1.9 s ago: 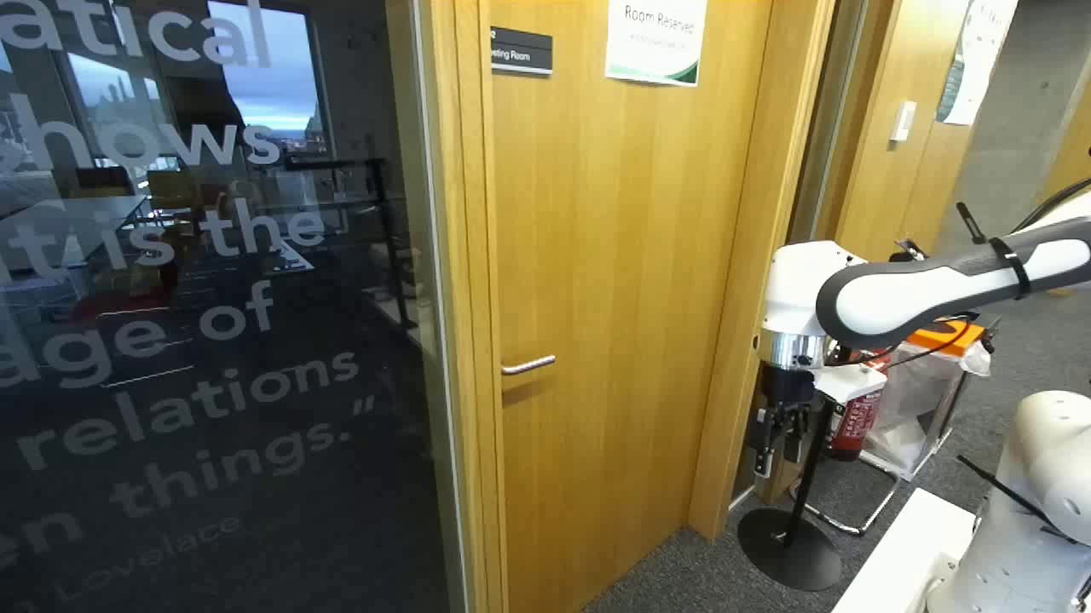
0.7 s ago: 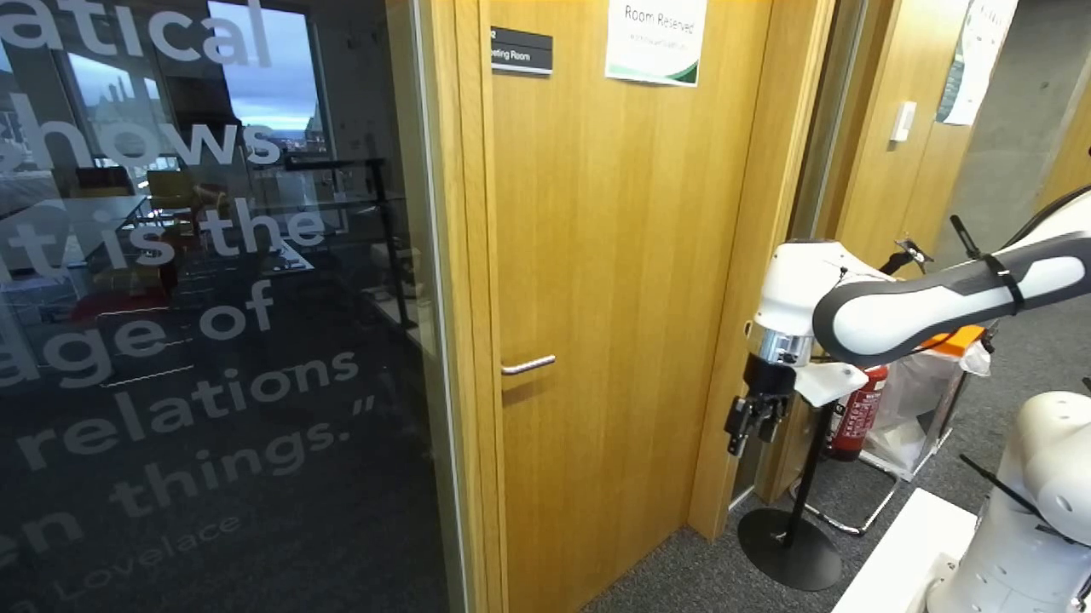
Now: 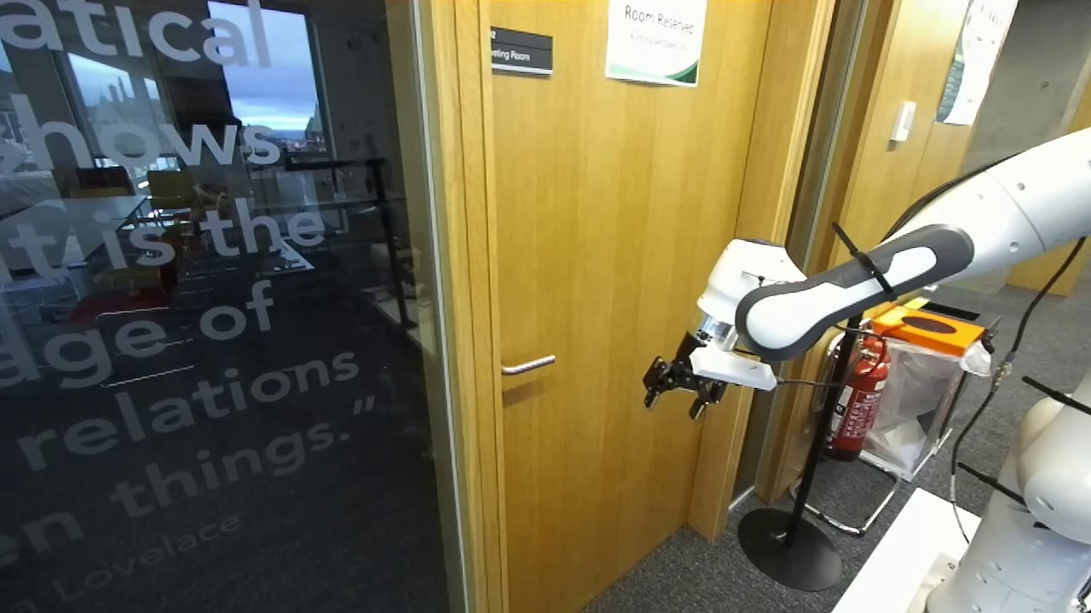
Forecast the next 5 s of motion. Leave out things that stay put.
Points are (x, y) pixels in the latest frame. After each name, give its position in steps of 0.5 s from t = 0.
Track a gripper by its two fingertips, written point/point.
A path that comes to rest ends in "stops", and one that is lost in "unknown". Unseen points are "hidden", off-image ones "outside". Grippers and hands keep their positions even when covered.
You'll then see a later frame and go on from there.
gripper: (690, 415)/(649, 407) (691, 418)/(650, 411) (653, 392)/(617, 371) (629, 369)/(602, 338) (627, 362)/(603, 328) (621, 364)/(598, 330) (588, 359)/(565, 324) (571, 341)/(551, 306) (563, 343)/(543, 308) (567, 346)/(547, 312) (567, 352)/(546, 318)

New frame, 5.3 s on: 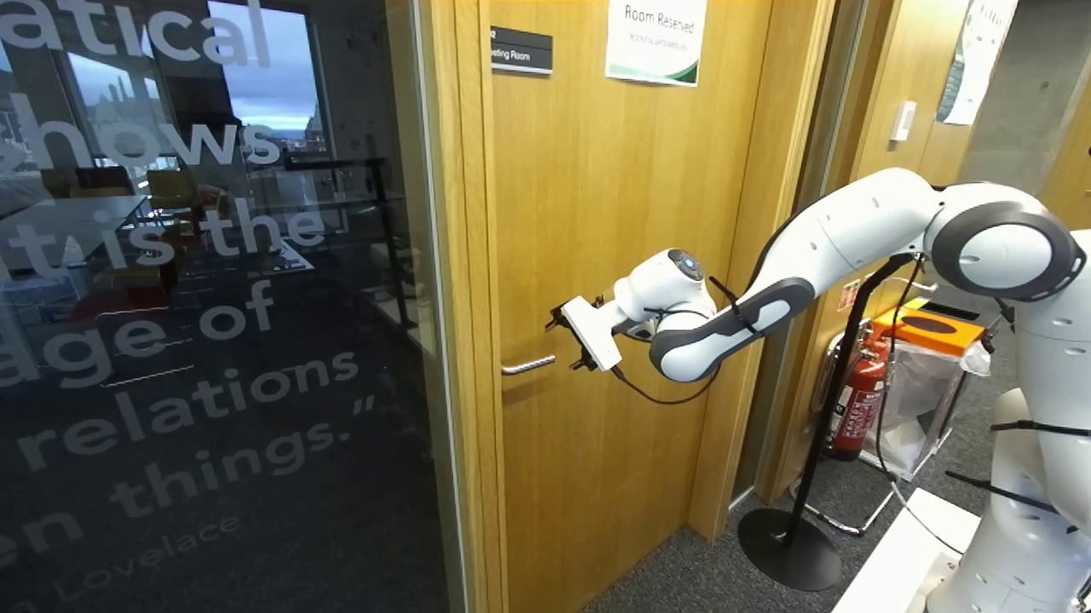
gripper: (569, 365)/(547, 331) (568, 372)/(545, 338) (567, 375)/(546, 342) (556, 377)/(538, 343) (543, 371)/(526, 337) (530, 374)/(523, 361) (526, 373)/(525, 371) (525, 376)/(524, 373) (519, 384)/(518, 381) (514, 388)/(512, 380) (514, 398)/(509, 378)

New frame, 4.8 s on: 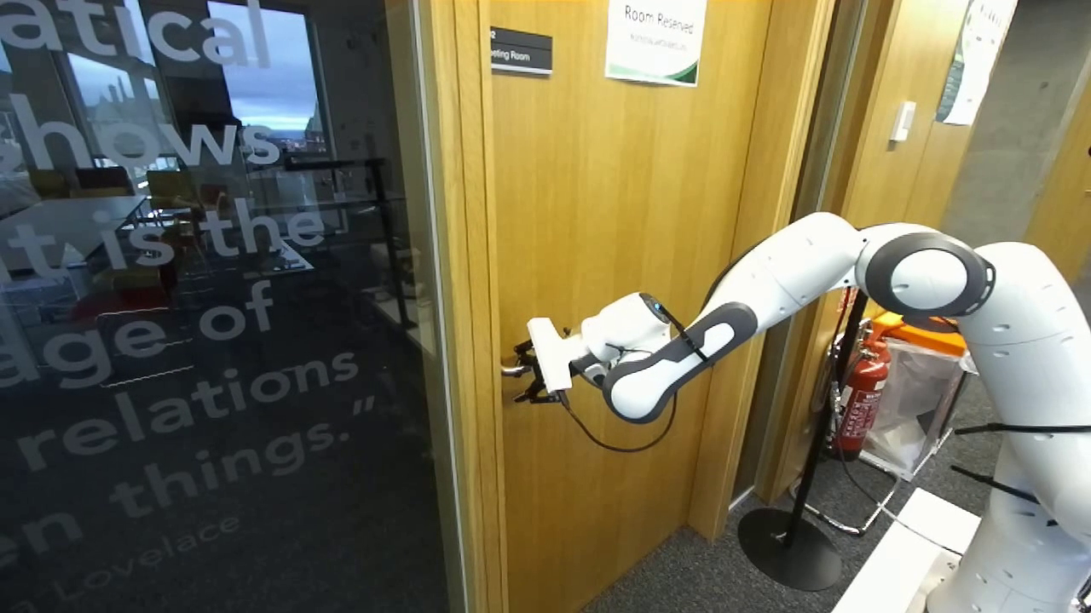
gripper: (514, 399)/(508, 379) (518, 402)/(509, 369) (526, 403)/(510, 366) (530, 394)/(512, 358) (526, 380)/(509, 343) (527, 376)/(511, 339) (533, 376)/(517, 341) (536, 374)/(528, 355) (532, 367)/(530, 363) stops

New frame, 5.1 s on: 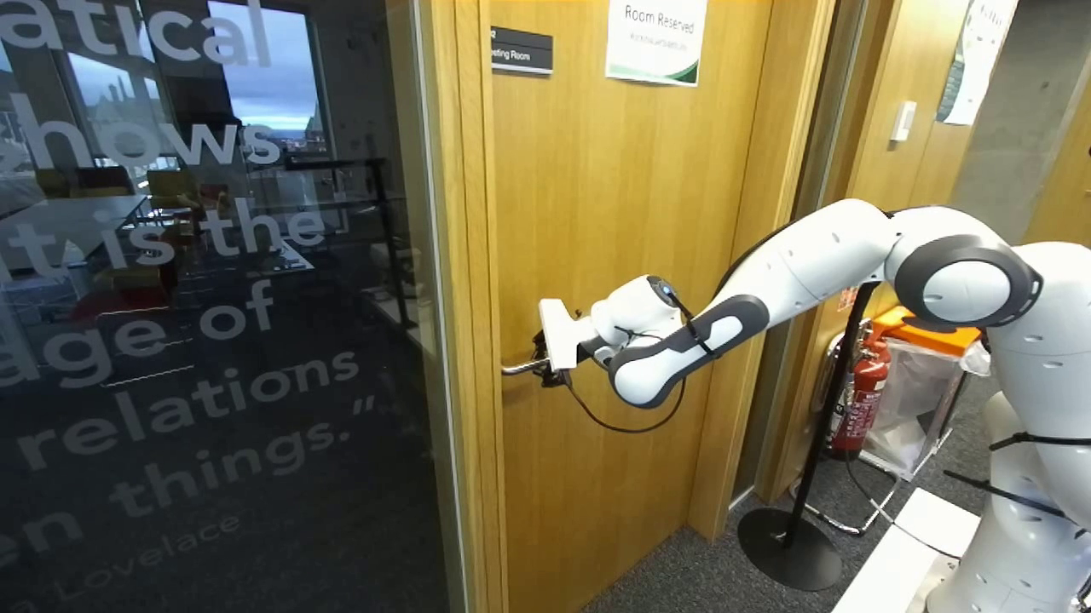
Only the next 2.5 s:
gripper: (530, 371)/(529, 367) (528, 374)/(527, 370) (526, 378)/(526, 375) (527, 385)/(525, 375) (545, 391)/(529, 362) (563, 385)/(535, 353)

